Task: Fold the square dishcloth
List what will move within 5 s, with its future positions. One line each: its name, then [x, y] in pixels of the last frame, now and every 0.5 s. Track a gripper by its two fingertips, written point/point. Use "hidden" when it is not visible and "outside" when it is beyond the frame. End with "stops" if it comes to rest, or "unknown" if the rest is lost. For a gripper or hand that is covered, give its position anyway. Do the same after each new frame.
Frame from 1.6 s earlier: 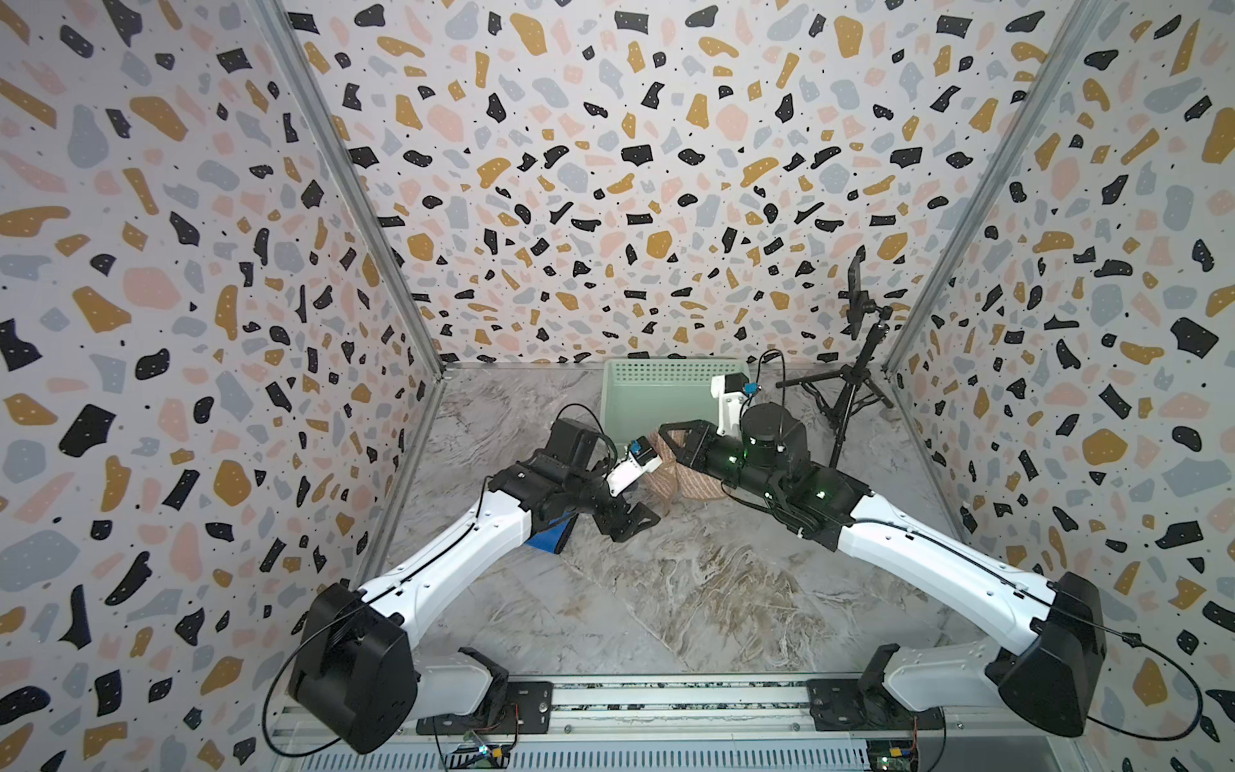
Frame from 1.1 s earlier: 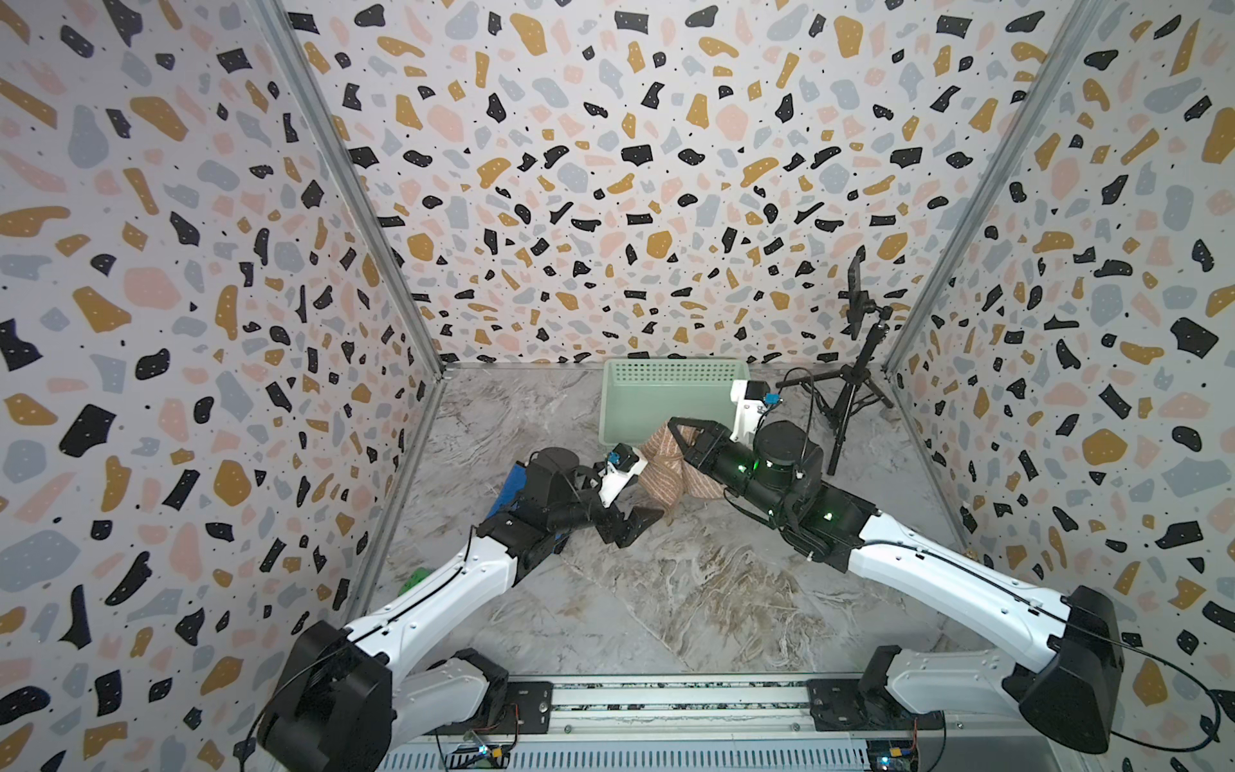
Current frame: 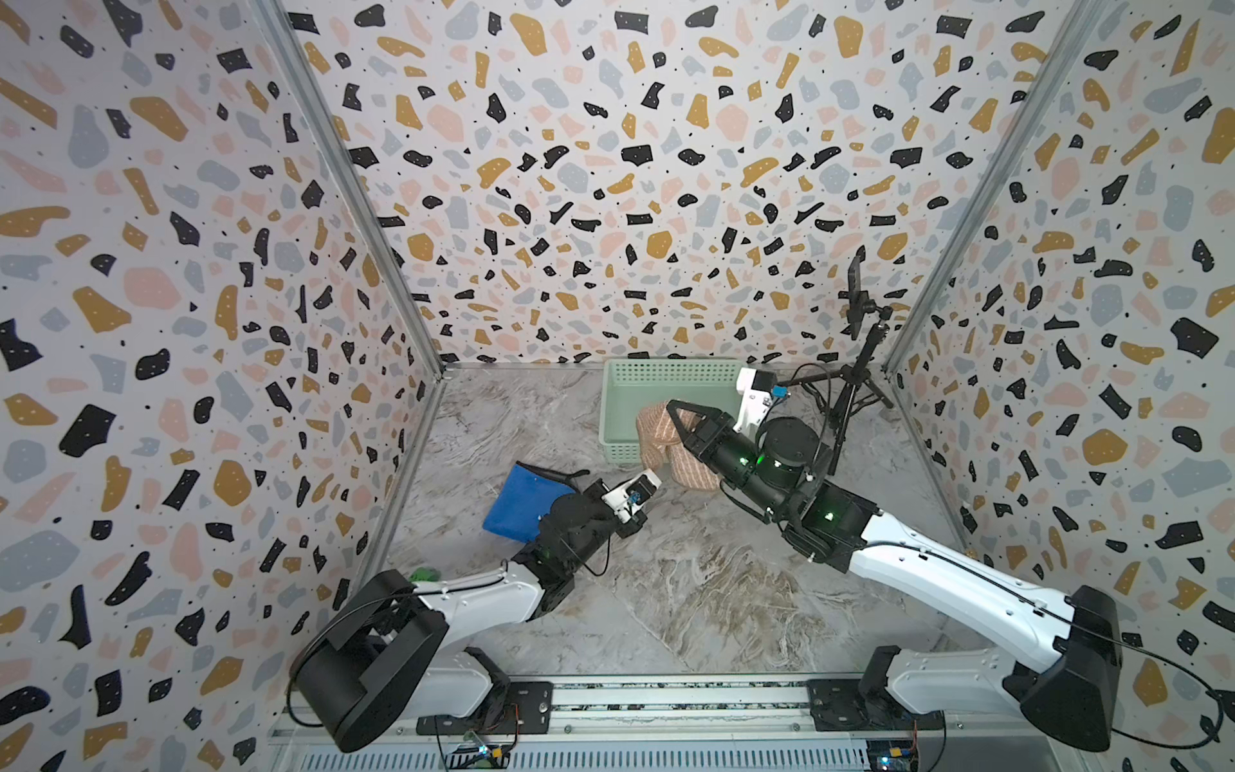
brown striped dishcloth: [675, 446] [680, 460] [685, 475] [681, 575] [677, 585] [677, 579] [676, 573] [674, 568] [670, 565] stops
robot's left gripper: [647, 473]/[647, 474] [614, 433]/[614, 433] [619, 453]/[619, 453] [592, 612]/[592, 612] [591, 611]/[591, 611] [593, 607]/[593, 607] [600, 594]/[600, 594] [597, 586]/[597, 586] [596, 586]/[596, 586] [586, 581]/[586, 581] [601, 533]/[601, 533]
robot's right gripper: [670, 403]/[671, 404] [731, 428]/[732, 428] [727, 474]/[727, 474] [746, 604]/[764, 612] [722, 573]/[733, 575] [701, 542]/[715, 545] [718, 627]/[736, 612] [708, 651]/[719, 631] [703, 650]/[708, 641] [699, 633]/[699, 632] [712, 594]/[712, 594]

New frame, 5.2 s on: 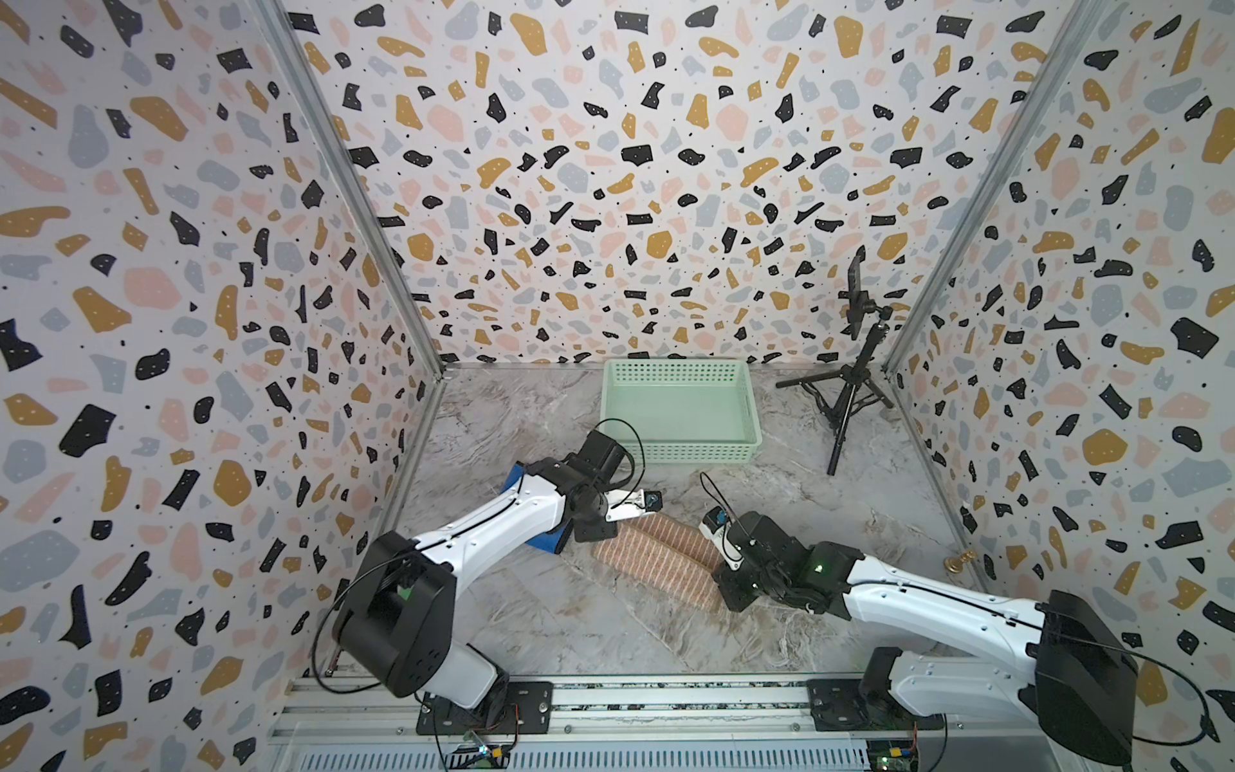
brown striped dishcloth: [664, 558] [656, 550] [661, 545] [666, 540] [676, 544] [677, 542] [680, 539] [683, 537] [686, 534] [682, 543] [675, 561]
robot's left gripper: [606, 518]/[606, 518] [611, 506]/[611, 506] [605, 468]/[614, 499] [600, 507]/[607, 535] [613, 492]/[622, 516] [632, 472]/[641, 504] [631, 542]/[633, 579] [666, 583]/[660, 617] [669, 583]/[665, 602] [657, 596]/[657, 597] [639, 616]/[639, 616]
robot's right gripper: [713, 578]/[713, 578] [713, 558]/[713, 558] [715, 544]/[729, 537] [697, 551]/[699, 550] [703, 589]/[703, 589] [699, 563]/[699, 563] [665, 507]/[665, 507] [678, 507]/[679, 507] [682, 507]/[682, 507] [683, 506]/[683, 506] [669, 598]/[670, 598]

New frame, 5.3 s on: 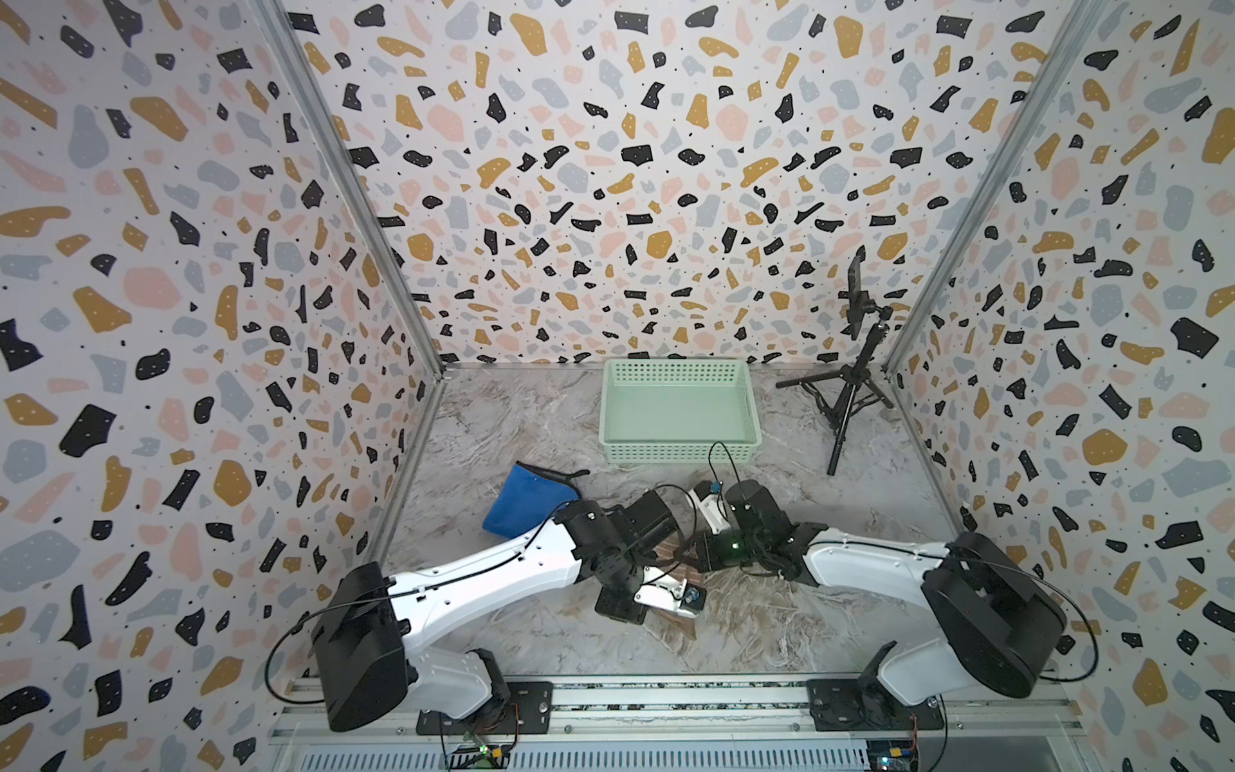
brown striped dishcloth: [673, 575] [673, 585] [670, 575] [663, 555] [661, 551] [663, 547] [660, 542] [655, 539] [646, 537] stops
robot's left gripper: [646, 605]/[645, 606] [659, 570]/[659, 570] [659, 551]/[658, 552] [655, 507]/[658, 526] [649, 502]/[652, 517] [643, 497]/[647, 508] [636, 485]/[643, 504] [628, 527]/[631, 547] [594, 497]/[605, 522] [539, 487]/[566, 514] [539, 490]/[567, 516]
robot's right gripper: [673, 557]/[674, 557] [671, 563]/[671, 563] [701, 529]/[702, 529] [714, 527]/[714, 527] [678, 554]/[679, 554] [684, 560]/[684, 561] [681, 523]/[681, 523] [681, 519]/[681, 519] [651, 545]/[652, 545] [636, 558]/[636, 558] [627, 506]/[628, 506]

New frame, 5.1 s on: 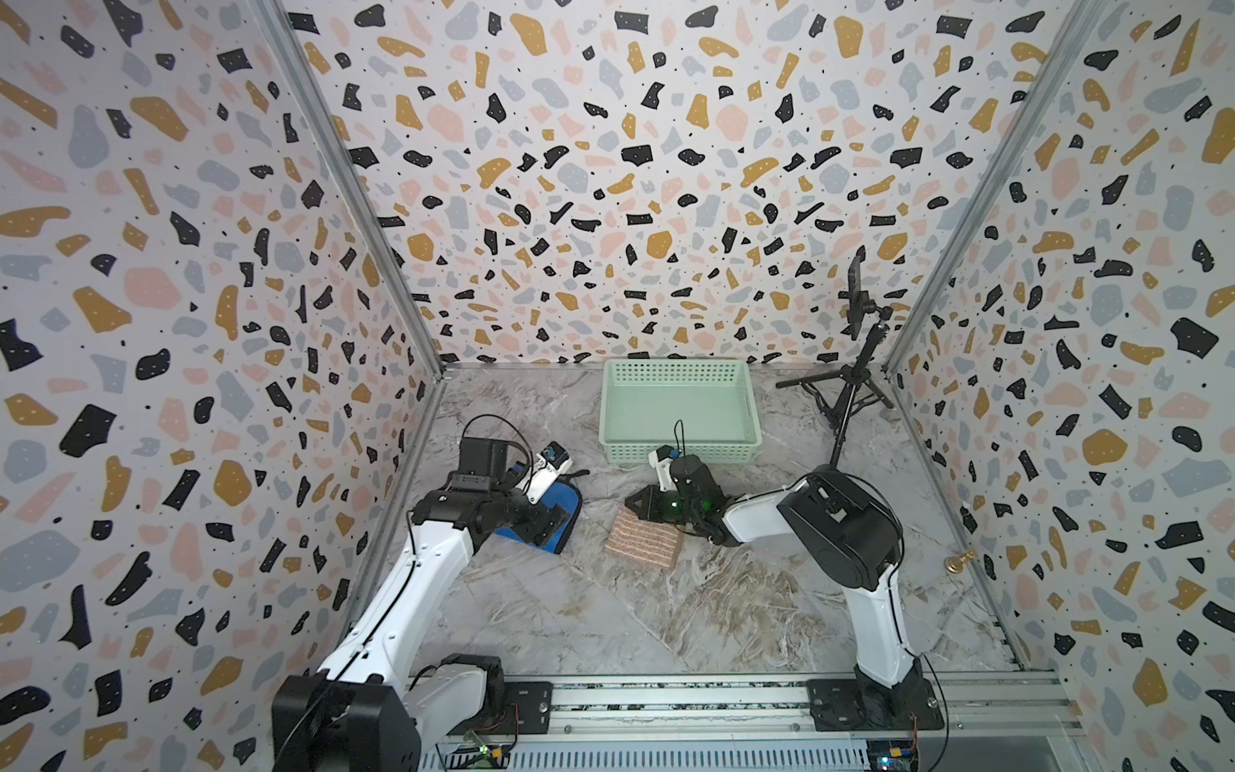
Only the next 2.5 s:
robot's left gripper: [538, 491]/[567, 517] [528, 491]/[562, 512] [521, 495]/[559, 507] [512, 481]/[552, 488] [509, 476]/[550, 482] [502, 478]/[546, 482]
robot's right gripper: [625, 503]/[625, 503] [646, 461]/[685, 452] [838, 486]/[894, 495] [841, 499]/[893, 511] [824, 469]/[873, 475] [821, 475]/[869, 479]

